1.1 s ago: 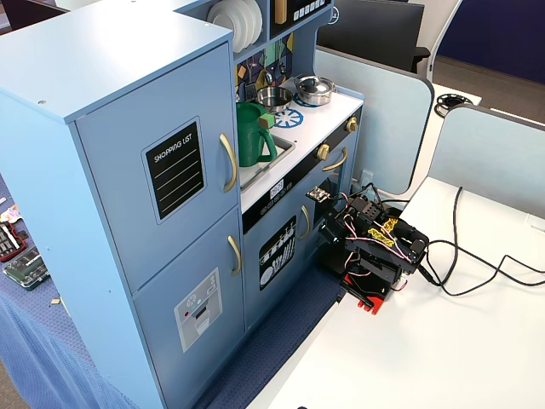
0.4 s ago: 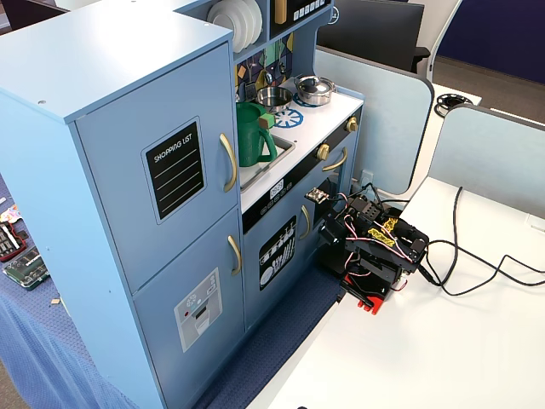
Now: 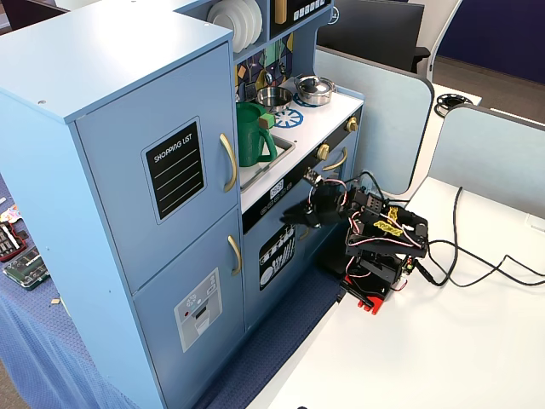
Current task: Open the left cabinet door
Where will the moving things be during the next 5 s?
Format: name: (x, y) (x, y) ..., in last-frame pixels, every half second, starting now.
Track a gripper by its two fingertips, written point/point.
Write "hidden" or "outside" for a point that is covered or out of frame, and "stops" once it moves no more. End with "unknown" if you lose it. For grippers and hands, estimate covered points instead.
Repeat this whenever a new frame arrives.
blue cabinet door with shopping list: (169, 162) (169, 162) (169, 162) (169, 162) (174, 166) (184, 172) (190, 178) (195, 184) (200, 190) stops
gripper: (285, 216)/(285, 216) (266, 186)/(266, 186) (253, 173)/(253, 177) (235, 167)/(235, 173) (230, 183)/(231, 190) (250, 185)/(251, 192) (270, 164)/(270, 169) (251, 174)/(251, 179) (253, 200)/(254, 203) (289, 204)/(289, 205) (323, 238)/(323, 238)

